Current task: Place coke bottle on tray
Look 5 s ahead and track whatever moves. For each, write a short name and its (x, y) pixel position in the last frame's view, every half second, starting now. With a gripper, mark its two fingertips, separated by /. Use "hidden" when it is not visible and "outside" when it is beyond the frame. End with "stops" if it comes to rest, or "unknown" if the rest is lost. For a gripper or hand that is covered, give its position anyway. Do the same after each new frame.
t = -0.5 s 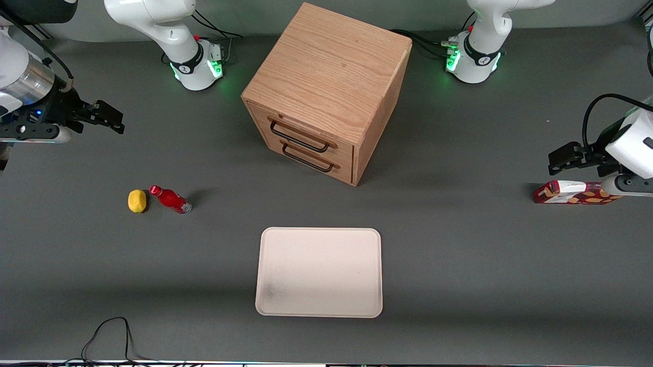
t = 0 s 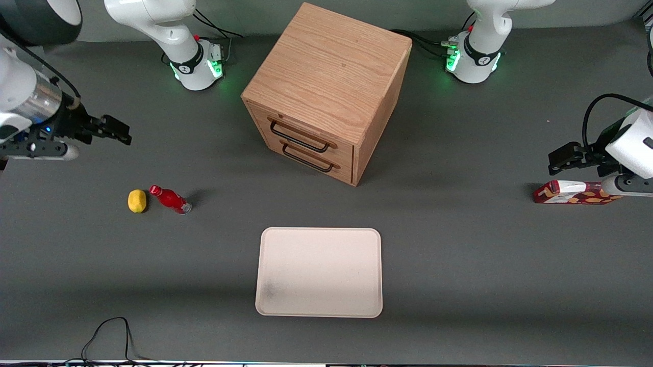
red coke bottle: (171, 200) (171, 200) (171, 200) (170, 200) (160, 202) (150, 204) (180, 236) (242, 277) (268, 293) (269, 295) (280, 300)
gripper: (93, 141)/(129, 141) (130, 189)/(160, 191) (146, 188)/(174, 188) (150, 193)/(170, 193) (155, 197)/(164, 197) (126, 199)/(137, 199) (149, 226)/(161, 223) (235, 276)/(247, 273) (254, 287)/(265, 284) (255, 288)/(265, 285) (245, 294)/(272, 287)

